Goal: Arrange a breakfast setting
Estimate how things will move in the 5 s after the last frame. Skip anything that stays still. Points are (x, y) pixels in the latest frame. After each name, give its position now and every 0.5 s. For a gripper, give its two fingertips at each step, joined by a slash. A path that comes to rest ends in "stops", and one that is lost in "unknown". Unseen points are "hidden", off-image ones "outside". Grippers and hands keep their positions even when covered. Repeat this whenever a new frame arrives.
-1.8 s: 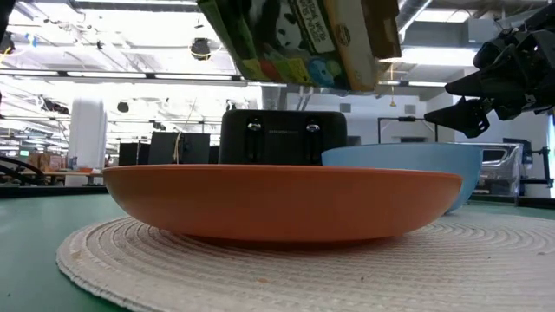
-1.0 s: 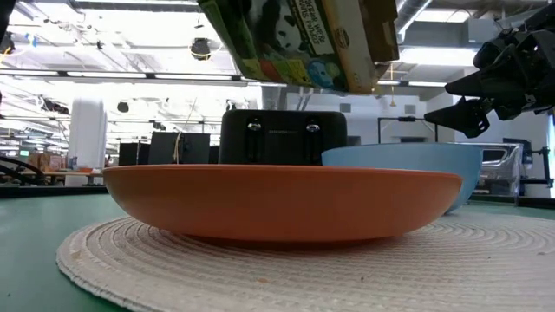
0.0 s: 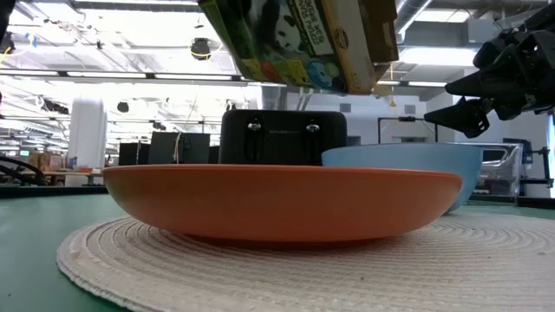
panda cereal box: (297, 26) (297, 27) (296, 23) (300, 19) (299, 20) (298, 21) (293, 20) (287, 20) (287, 18) (279, 16) (267, 14)
robot's left gripper: (251, 1)/(238, 14) (251, 4)/(237, 16) outside/(239, 7) outside/(240, 6) outside/(239, 6) (251, 0)/(238, 13) (245, 8)/(234, 19) (241, 17)/(232, 26) (247, 22)/(247, 27) (239, 20)/(243, 24) (234, 9)/(241, 11)

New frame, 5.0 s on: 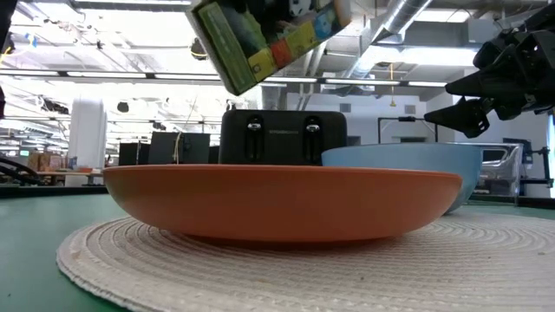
panda cereal box: (267, 14) (251, 46) (246, 59) (241, 72) (236, 74) (234, 76) (233, 80) (232, 83) (219, 91) (202, 102) (183, 116)
robot's left gripper: (234, 9)/(241, 11) (239, 22)/(243, 22) (237, 56)/(242, 58) (238, 52)/(243, 53) (234, 51)/(240, 52) (237, 53)/(244, 52) (229, 58)/(236, 57) (229, 63)/(235, 62) (206, 70)/(213, 70) (199, 88)/(205, 88) (177, 113)/(184, 113)

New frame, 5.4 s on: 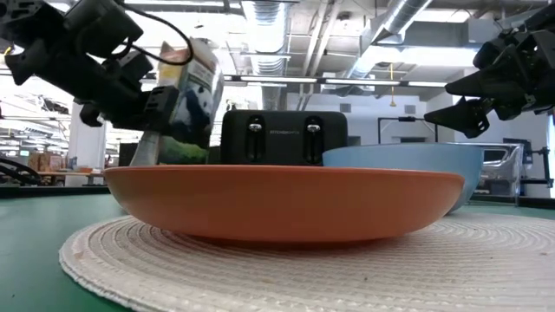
robot's left gripper: (165, 129)/(172, 129) (165, 135)/(172, 134) (166, 141)/(173, 141) (162, 148)/(169, 148) (151, 162)/(170, 160) (140, 154)/(159, 148) (133, 152)/(146, 135) (149, 104)/(150, 73) (176, 31)/outside (176, 13)/outside (177, 9)/outside
robot's right gripper: (444, 94)/(424, 122) (444, 94)/(424, 122) (444, 94)/(424, 122) (444, 94)/(424, 122) (444, 94)/(424, 122) (444, 94)/(424, 122) (444, 94)/(424, 122) (444, 94)/(424, 122) (444, 94)/(424, 122) (444, 93)/(424, 121) (442, 27)/(420, 79)

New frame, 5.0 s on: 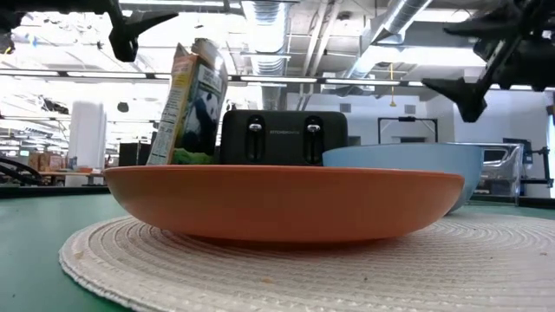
clear plastic container: (457, 174) (457, 174) (457, 174) (457, 174) (457, 174) (457, 174) (457, 174) (449, 171) (440, 167) (437, 166) (441, 171)
robot's left gripper: (177, 9)/outside (177, 4)/outside (177, 4)/outside (177, 5)/outside (176, 13)/outside (177, 15)/outside (177, 23)/outside (176, 30)/outside stops
robot's right gripper: (442, 27)/(420, 79) outside/(427, 34) (407, 29)/(430, 59) (391, 86)/(424, 100) (394, 135)/(433, 139) (407, 155)/(446, 153) (414, 170)/(452, 164) (412, 182)/(449, 175) (410, 182)/(447, 176) (418, 189)/(449, 184) (415, 173)/(445, 170)

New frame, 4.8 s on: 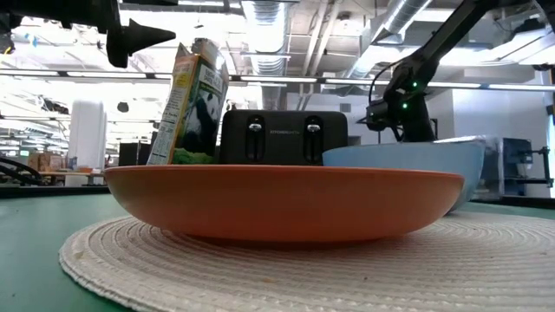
red apple: hidden (428, 144) (407, 80) hidden (324, 42) (344, 103) (334, 123) (328, 121) (325, 161) (313, 159) (317, 161)
robot's left gripper: (175, 32)/(176, 1) (175, 32)/(176, 1) (174, 34)/(177, 4) (174, 33)/(177, 4) (176, 27)/outside (176, 44)/(175, 11) stops
robot's right gripper: (418, 184)/(448, 180) (411, 148)/(441, 147) (370, 57)/(394, 76) outside/(326, 22) (304, 32)/(323, 90) (335, 109)/(360, 159) (309, 124)/(339, 172) (308, 124)/(338, 173) (308, 124)/(343, 177) (239, 37)/(279, 113) outside/(225, 50)

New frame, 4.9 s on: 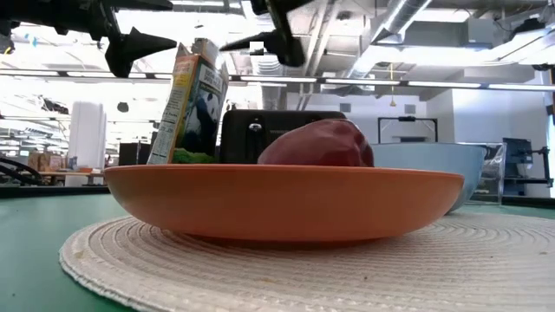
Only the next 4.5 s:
robot's left gripper: (176, 40)/(172, 5) (176, 38)/(171, 4) (176, 38)/(171, 5) (176, 38)/(172, 5) (177, 26)/outside outside (157, 3)/outside stops
robot's right gripper: outside/(225, 51) (233, 33)/(250, 67) (261, 64)/(274, 87) (266, 24)/(276, 48) (264, 45)/(282, 66) (243, 84)/(263, 102) (240, 98)/(258, 116) (247, 109)/(267, 125) (242, 105)/(261, 122) (241, 117)/(260, 133)

